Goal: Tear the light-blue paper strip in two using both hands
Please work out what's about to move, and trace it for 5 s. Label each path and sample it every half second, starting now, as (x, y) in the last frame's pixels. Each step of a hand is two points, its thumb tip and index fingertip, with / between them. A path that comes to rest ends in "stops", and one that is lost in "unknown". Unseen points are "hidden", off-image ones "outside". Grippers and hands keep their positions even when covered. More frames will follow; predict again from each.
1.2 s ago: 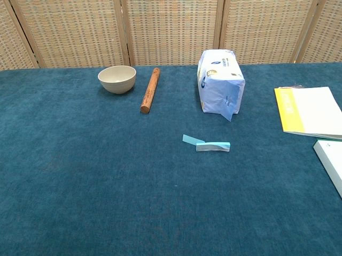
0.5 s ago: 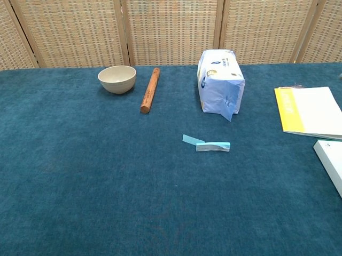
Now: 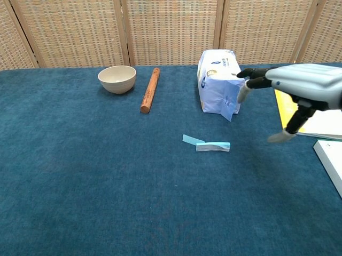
folded light-blue paper strip: (213, 147) (213, 147) (213, 147) (213, 148) (209, 144) (201, 130) (193, 110) (185, 110) (179, 111) (182, 110) (185, 110)
thin light-blue paper slip: (193, 140) (193, 140) (194, 139) (194, 141) (190, 141) (180, 127) (171, 107) (164, 108) (156, 110) (160, 108) (163, 109)
left robot hand: outside outside outside outside outside outside (60, 84)/(78, 49) (125, 93)/(137, 74) (138, 101)/(149, 87) (137, 107)/(147, 92) (146, 111)/(155, 98)
right robot hand: (269, 140)/(239, 102) (239, 150)/(224, 130) (228, 153)/(219, 140) (225, 151)/(219, 143) (220, 142)/(217, 138) (212, 127)/(209, 123) (205, 106)/(201, 102) (198, 105)/(194, 101) (191, 107)/(188, 103) (194, 106)/(191, 101) (197, 106)/(194, 101)

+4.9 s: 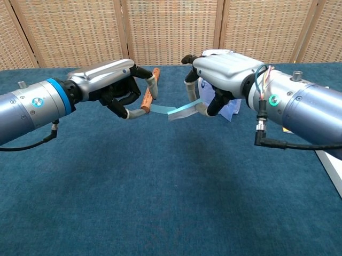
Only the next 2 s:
folded light-blue paper strip: (185, 110) (187, 107) (192, 104) (206, 102) (221, 111)
thin light-blue paper slip: (163, 109) (164, 108) (165, 107) (144, 108) (100, 105)
left robot hand: (145, 111)/(155, 98) (151, 109)/(155, 101) (154, 105)/(155, 102) (133, 104)/(134, 101) (88, 101)/(89, 98)
right robot hand: (196, 106)/(193, 102) (199, 103)/(196, 99) (204, 100)/(201, 96) (217, 99)/(214, 95) (233, 108)/(230, 104)

